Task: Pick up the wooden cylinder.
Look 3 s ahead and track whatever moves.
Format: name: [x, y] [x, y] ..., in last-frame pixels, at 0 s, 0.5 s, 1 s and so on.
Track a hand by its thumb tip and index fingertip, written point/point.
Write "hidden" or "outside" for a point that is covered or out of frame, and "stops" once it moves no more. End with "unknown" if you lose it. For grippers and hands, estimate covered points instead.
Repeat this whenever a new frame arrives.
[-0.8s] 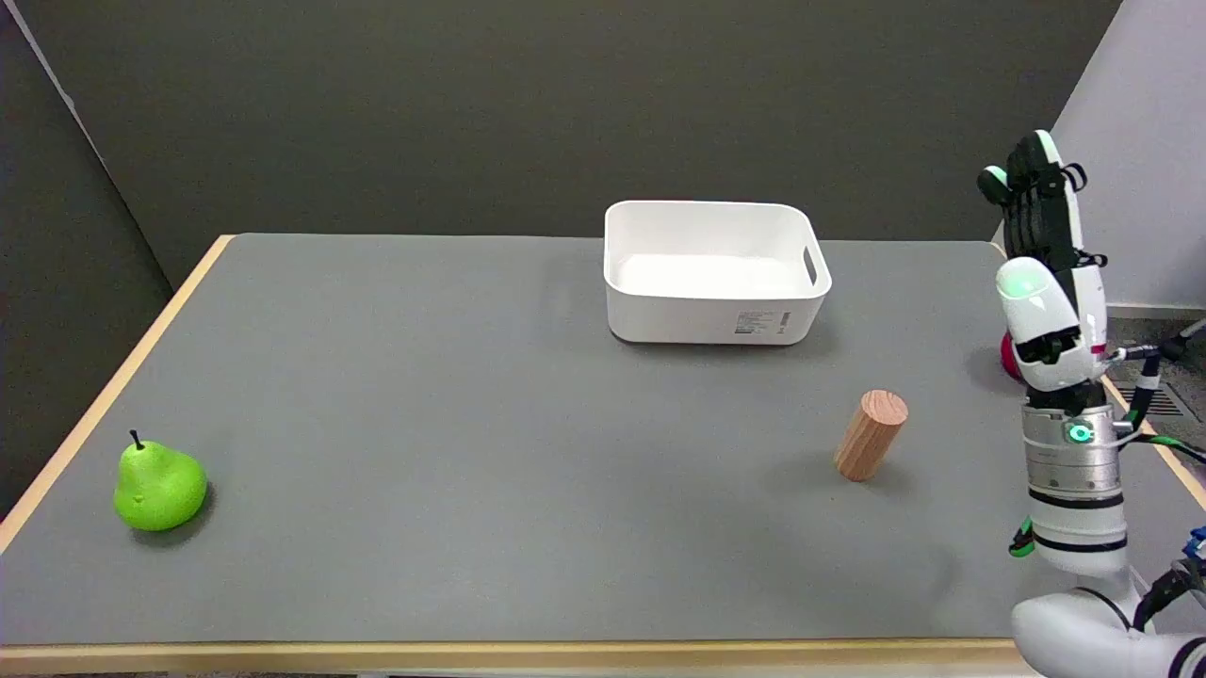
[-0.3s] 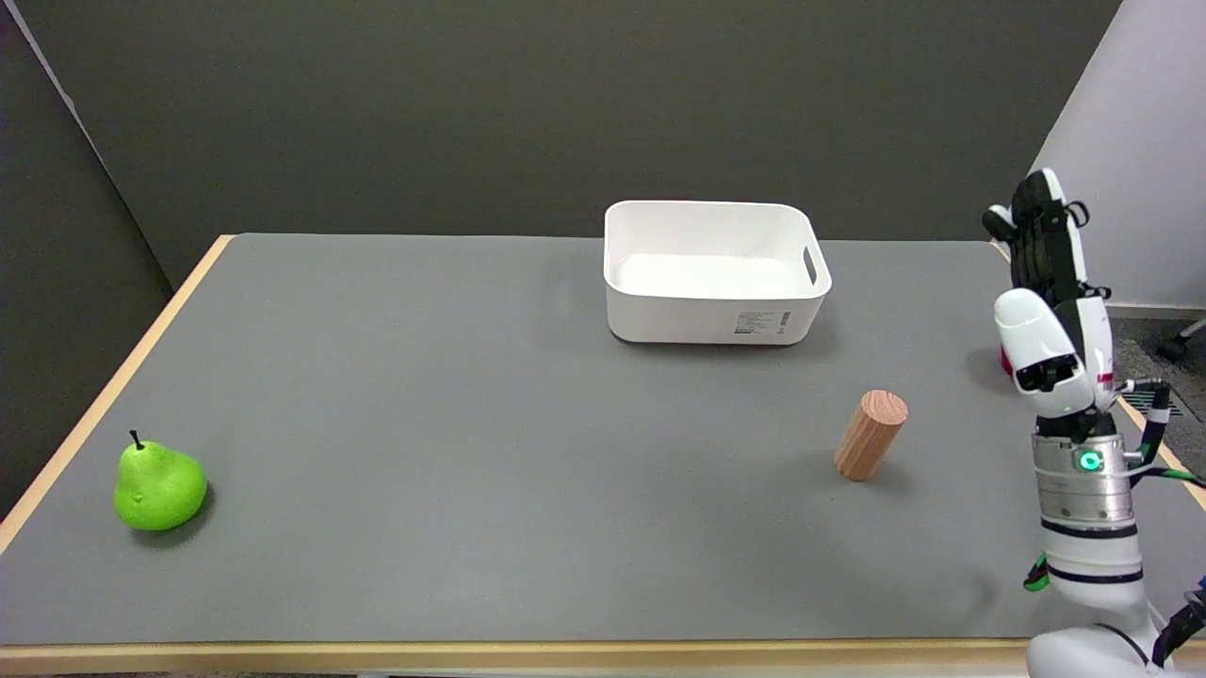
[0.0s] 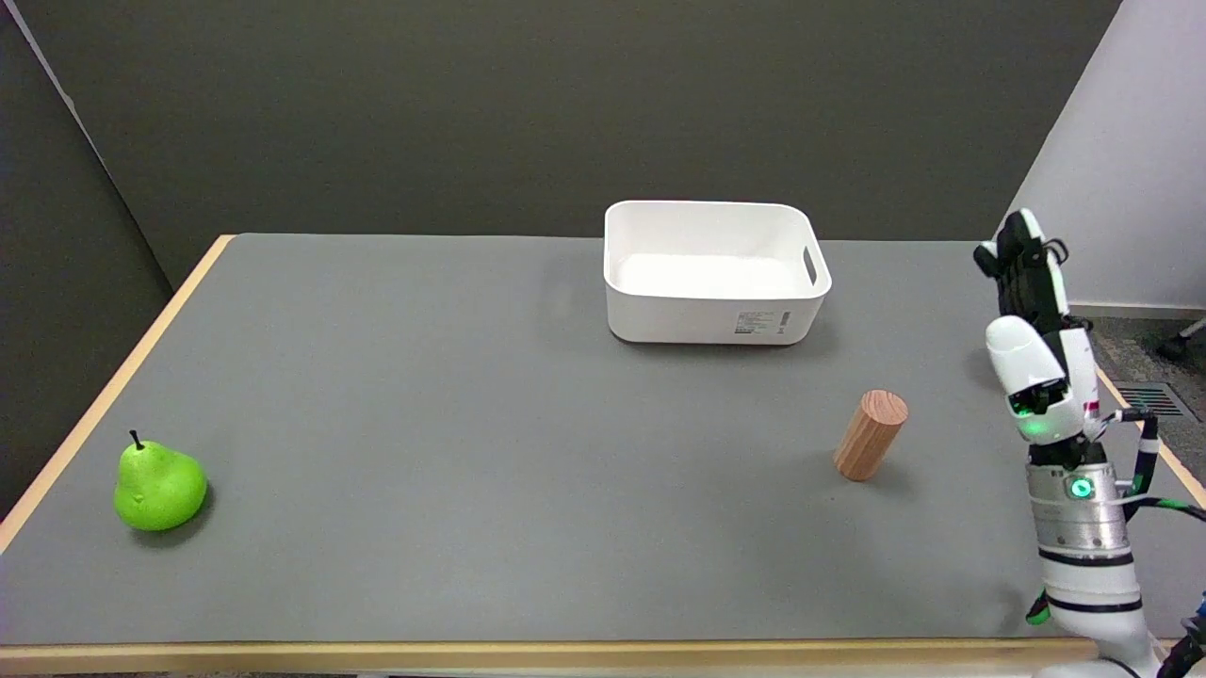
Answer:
five-fingered robot hand: [1003, 328]/[1021, 215] [960, 360]/[978, 257] [918, 392]/[935, 299] [878, 421]/[900, 325] [869, 426]/[873, 338] [860, 423]/[845, 350] [830, 437]/[826, 355]

